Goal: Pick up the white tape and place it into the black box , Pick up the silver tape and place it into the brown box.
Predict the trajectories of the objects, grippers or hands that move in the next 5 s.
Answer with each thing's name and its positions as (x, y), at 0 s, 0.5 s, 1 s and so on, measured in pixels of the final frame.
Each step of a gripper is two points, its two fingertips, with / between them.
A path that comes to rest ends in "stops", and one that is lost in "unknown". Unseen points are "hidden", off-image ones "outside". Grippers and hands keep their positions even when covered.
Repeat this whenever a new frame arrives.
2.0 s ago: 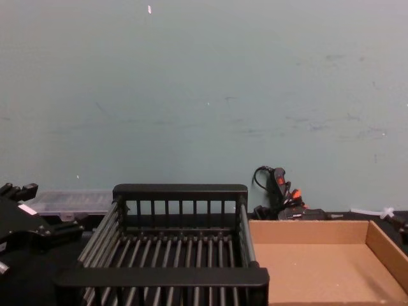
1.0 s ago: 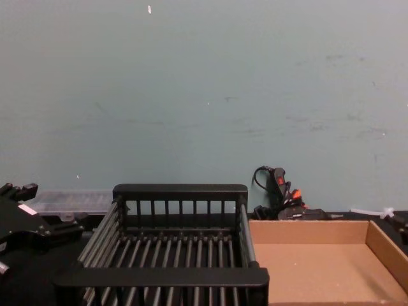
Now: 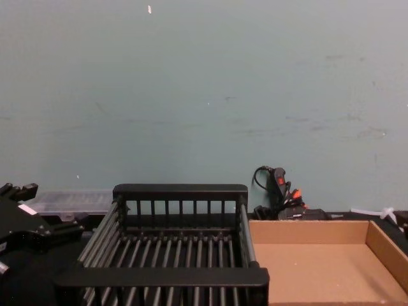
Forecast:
robot's right gripper: (399, 209)/outside (404, 208)/outside (386, 237)/outside (379, 298)/outside outside outside outside outside outside outside outside

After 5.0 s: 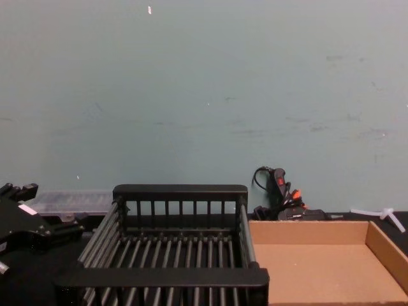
silver tape roll: hidden (379, 303) (362, 249) (348, 219) (335, 228) (332, 238) (333, 252) (334, 259) stops
robot's right gripper: outside (387, 279)/(395, 275) (371, 224)/(379, 221) (358, 191)/(365, 189) (341, 207)/(348, 205) (339, 222)/(346, 221) (333, 223)/(349, 219) (323, 225)/(358, 216) (320, 226)/(362, 215) (321, 216)/(364, 206) (323, 212)/(365, 196)

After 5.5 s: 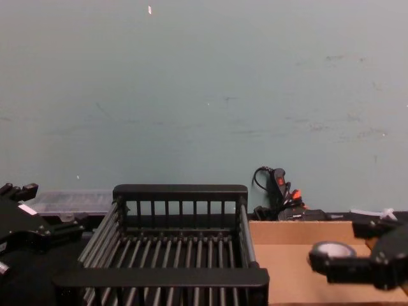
robot's right gripper: (311, 250)/(352, 224) outside/(336, 283) outside outside outside outside outside outside outside outside outside

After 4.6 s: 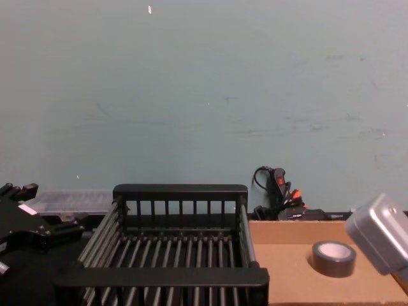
white tape roll: hidden hidden (235, 305) (232, 265) (224, 209) (201, 196) (188, 214) (187, 227) (188, 241) (190, 265) (190, 265)
robot's right gripper: outside outside (257, 305)/(261, 300) (256, 227)/(260, 223) (240, 173)/(244, 170) (218, 169)/(223, 167) (205, 188)/(209, 186) (205, 210)/(209, 208) (202, 210)/(210, 206) (192, 214)/(217, 202) (185, 215)/(223, 198)

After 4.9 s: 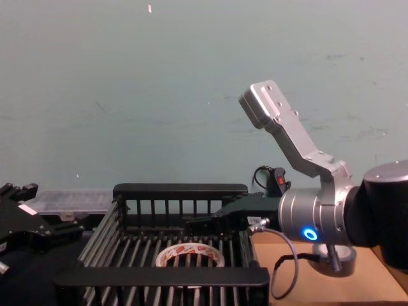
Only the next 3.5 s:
robot's right gripper: (186, 216)/(223, 199) (193, 193)/(233, 177) (251, 149)/(293, 139) (330, 162)/(374, 155) (356, 210)/(402, 202) (356, 218)/(402, 211) stops

